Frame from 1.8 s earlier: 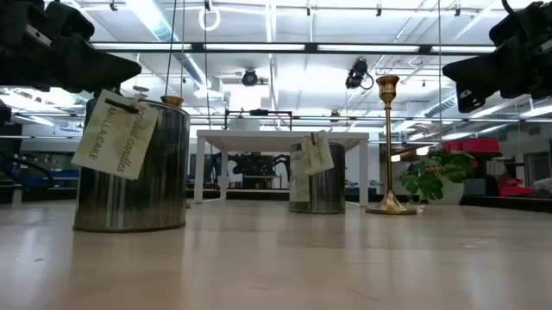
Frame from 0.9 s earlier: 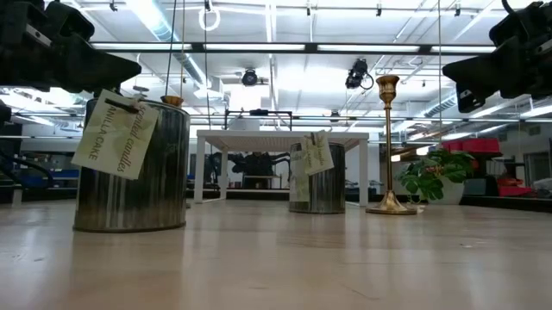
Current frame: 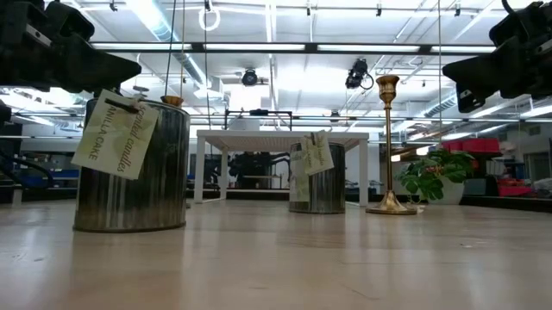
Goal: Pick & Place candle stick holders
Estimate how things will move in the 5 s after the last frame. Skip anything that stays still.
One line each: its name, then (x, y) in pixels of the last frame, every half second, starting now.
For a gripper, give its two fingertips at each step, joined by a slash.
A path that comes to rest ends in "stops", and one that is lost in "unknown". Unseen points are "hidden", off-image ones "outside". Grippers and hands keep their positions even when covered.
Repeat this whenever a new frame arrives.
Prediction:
robot's right gripper: (446, 69)/(444, 71) (446, 69)/(444, 71) (446, 69)/(444, 71) (446, 69)/(444, 71) (446, 69)/(444, 71) (446, 69)/(444, 71) (446, 69)/(444, 71) (445, 70)/(443, 71) (441, 71)/(440, 72) (441, 57)/(440, 58) (445, 37)/(443, 39)

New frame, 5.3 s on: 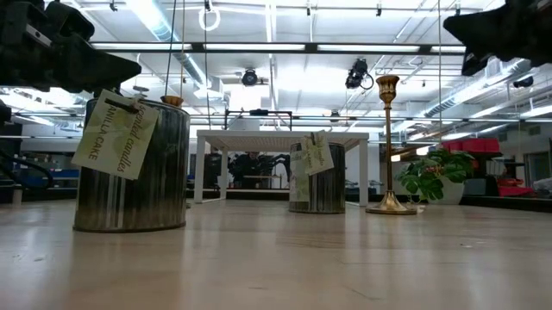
robot's right gripper: (447, 21)/(445, 23) outside (424, 23)/(423, 25) (421, 29)/(420, 30) (423, 39)/(422, 40) (423, 39)/(422, 40) (423, 39)/(422, 40) (424, 38)/(423, 39) (419, 13)/(418, 15) (420, 25)/(419, 27) (432, 61)/(431, 63)

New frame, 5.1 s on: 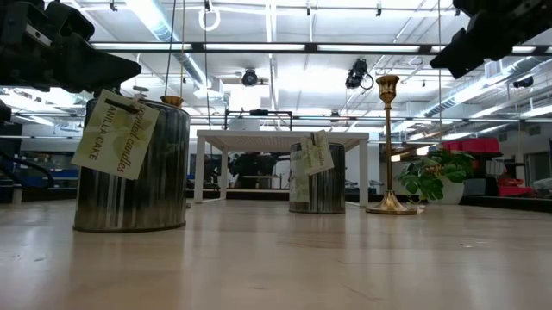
tall brass candlestick holder: (390, 145) (390, 145) (390, 145) (390, 145) (390, 145) (390, 145) (390, 145) (390, 145) (390, 144) (389, 144) (386, 133)
robot's right gripper: (432, 66)/(430, 67) (422, 94)/(421, 95) (414, 111)/(408, 116) (396, 120)/(389, 126) (384, 125)/(379, 130) (380, 124)/(377, 128) (380, 125)/(378, 127) (379, 125)/(378, 126) (380, 125)/(379, 125) (380, 125)/(379, 125) (376, 117)/(375, 117)

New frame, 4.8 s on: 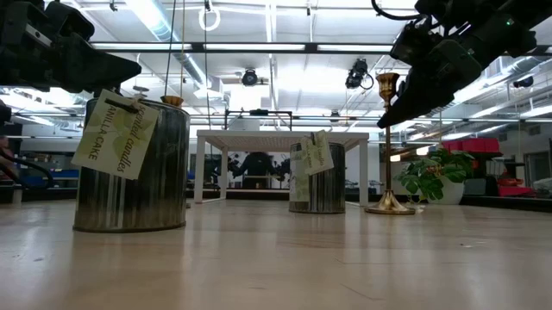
tall brass candlestick holder: (389, 144) (381, 116) (372, 57) (351, 18) (334, 18) (327, 53) (322, 79) (322, 91) (327, 97) stops
robot's right gripper: (379, 124)/(379, 124) (373, 97)/(372, 98) (366, 37)/(366, 38) outside outside (322, 40)/(322, 40) (314, 70)/(315, 70) (319, 80)/(320, 81) (326, 88)/(326, 89) (322, 87)/(323, 87) (319, 91)/(320, 91)

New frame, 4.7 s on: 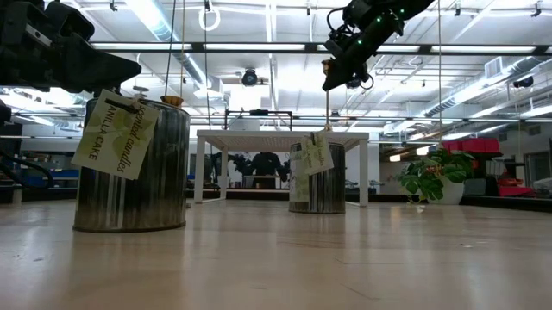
robot's right gripper: (322, 87)/(323, 87) (319, 91)/(320, 91) (319, 94)/(319, 94) (318, 94)/(319, 94) (319, 95)/(320, 95) (318, 94)/(320, 95) (318, 93)/(321, 96) (317, 93)/(322, 97) (316, 93)/(327, 100) (322, 90)/(334, 98) (337, 74)/(345, 83)

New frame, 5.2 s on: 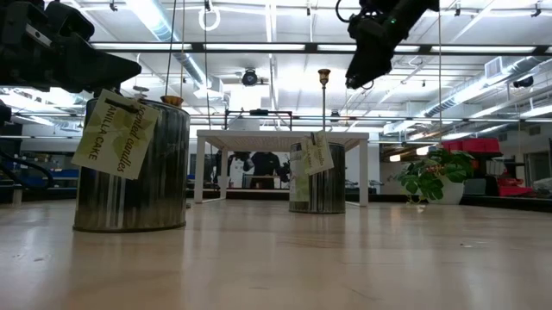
robot's right gripper: (346, 77)/(352, 88) (364, 87)/(364, 100) (363, 76)/(356, 91) (353, 58)/(341, 75) (361, 45)/(342, 66) (375, 30)/(347, 55) (467, 20)/(401, 50) outside/(487, 28) outside outside outside

